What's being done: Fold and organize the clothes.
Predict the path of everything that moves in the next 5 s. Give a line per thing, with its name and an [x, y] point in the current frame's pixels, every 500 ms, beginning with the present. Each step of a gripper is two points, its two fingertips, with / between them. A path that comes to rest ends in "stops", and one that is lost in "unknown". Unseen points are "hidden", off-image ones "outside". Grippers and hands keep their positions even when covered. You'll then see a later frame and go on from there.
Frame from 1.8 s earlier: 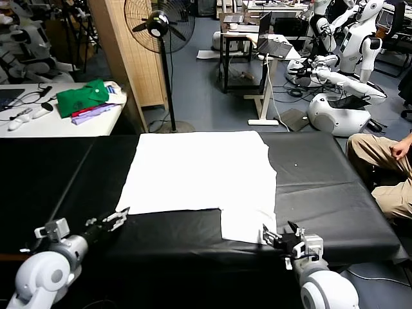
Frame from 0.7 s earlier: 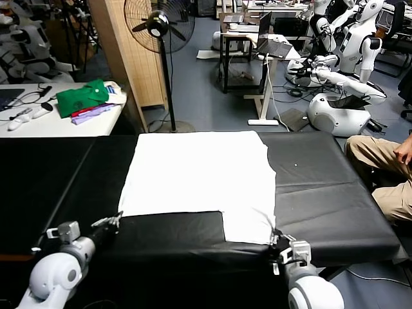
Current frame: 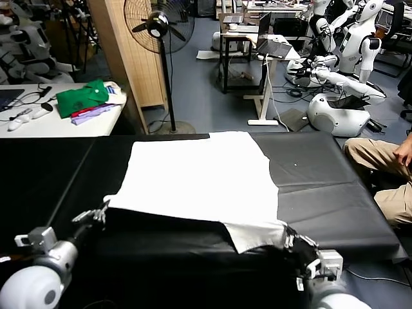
white T-shirt: [204, 183] [198, 173] [198, 170] [198, 170] [198, 170] [200, 178] [202, 197] [201, 202] stops
robot's left gripper: [109, 201]/[111, 201] [117, 183]/[119, 183] [123, 178]/[125, 178] [112, 185]/[134, 185] [116, 196]/[131, 195] [117, 203]/[118, 203] [116, 233]/[118, 233] [106, 241]/[122, 243] [105, 188]/[130, 190] [120, 168]/[141, 166] [122, 172]/[142, 170]
robot's right gripper: [281, 210]/[279, 210] [270, 171]/[268, 171] [267, 163]/[254, 168] [278, 186]/[257, 192] [268, 199]/[265, 199] [280, 206]/[278, 206] [285, 230]/[282, 230] [299, 224]/[273, 232] [287, 168]/[264, 173] [262, 146]/[243, 150] [257, 149]/[239, 152]

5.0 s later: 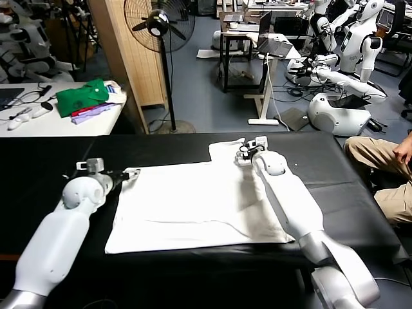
white T-shirt: [201, 202] [200, 201] [199, 201] [197, 204] [198, 214] [200, 218] [199, 218] stops
robot's left gripper: [122, 172]/[142, 170] [133, 171]/[138, 170] [130, 164]/[132, 164] [120, 167]/[122, 167] [123, 184]/[126, 184] [118, 208]/[120, 208] [108, 203]/[129, 208] [115, 202]/[138, 201] [120, 203]/[122, 203] [119, 195]/[121, 195] [107, 191]/[125, 194]
robot's right gripper: [257, 149]/[239, 152] [248, 152]/[247, 152] [249, 145]/[248, 145] [267, 158]/[265, 159] [272, 181]/[270, 182] [268, 199]/[266, 200] [291, 176]/[268, 182] [275, 176]/[257, 178] [261, 184]/[260, 184] [269, 185]/[267, 185] [284, 188]/[261, 189]

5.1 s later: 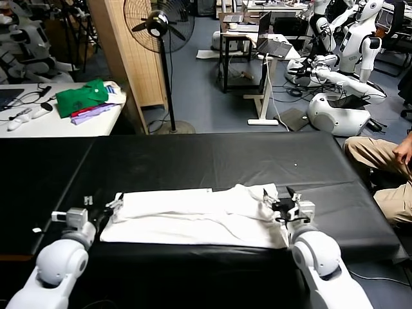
white T-shirt: [196, 218] [196, 218] [197, 218] [157, 212] [170, 213] [186, 213] stops
robot's left gripper: [103, 191]/[126, 193] [107, 210]/[130, 208] [121, 214]/[124, 214] [84, 197]/[87, 198] [132, 199]/[135, 200] [196, 192]/[198, 192] [210, 195]/[212, 195] [213, 193]/[232, 194] [159, 187]/[183, 189] [149, 194]/[174, 195] [148, 198]/[173, 199]
robot's right gripper: [288, 186]/[264, 187] [293, 181]/[268, 182] [292, 180]/[267, 181] [294, 180]/[269, 181] [293, 185]/[268, 185] [293, 186]/[268, 186] [290, 185]/[265, 186] [274, 181]/[251, 185] [228, 191]/[206, 201] [222, 214]/[203, 235] [211, 217]/[196, 240]

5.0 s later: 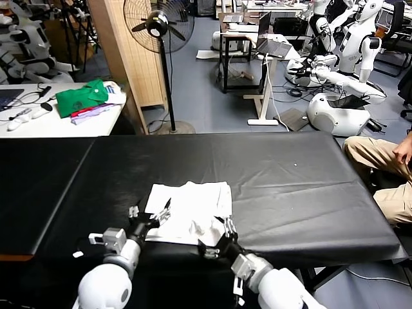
white T-shirt: [188, 214] [188, 214] [189, 214] [189, 214] [189, 214] [174, 212] [135, 207] [147, 209] [160, 212] [168, 213] [169, 211]
robot's left gripper: [148, 198]/[173, 199] [149, 199]/[174, 200] [148, 198]/[173, 199] [145, 195]/[167, 192] [146, 211]/[161, 201] [153, 209]/[156, 207] [106, 195]/[108, 195] [87, 174]/[90, 175] [184, 191]/[191, 193] [182, 184]/[209, 197] [169, 186]/[196, 199]
robot's right gripper: [211, 217]/[196, 240] [205, 223]/[203, 225] [236, 224]/[230, 230] [243, 212]/[218, 224] [253, 197]/[227, 203] [259, 192]/[233, 198] [278, 196]/[251, 200] [279, 198]/[252, 202] [271, 198]/[246, 204] [237, 207]/[215, 209] [213, 198]/[204, 199]

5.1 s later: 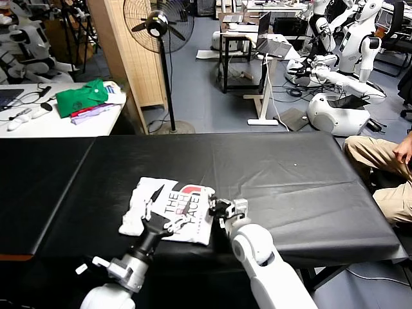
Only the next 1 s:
white T-shirt: [169, 211] [183, 205] [198, 200]
robot's left gripper: [166, 187]/[194, 199] [153, 189]/[180, 198] [136, 199]/[163, 204]
robot's right gripper: [210, 196]/[206, 197] [232, 174]/[226, 178] [269, 191]/[244, 202]

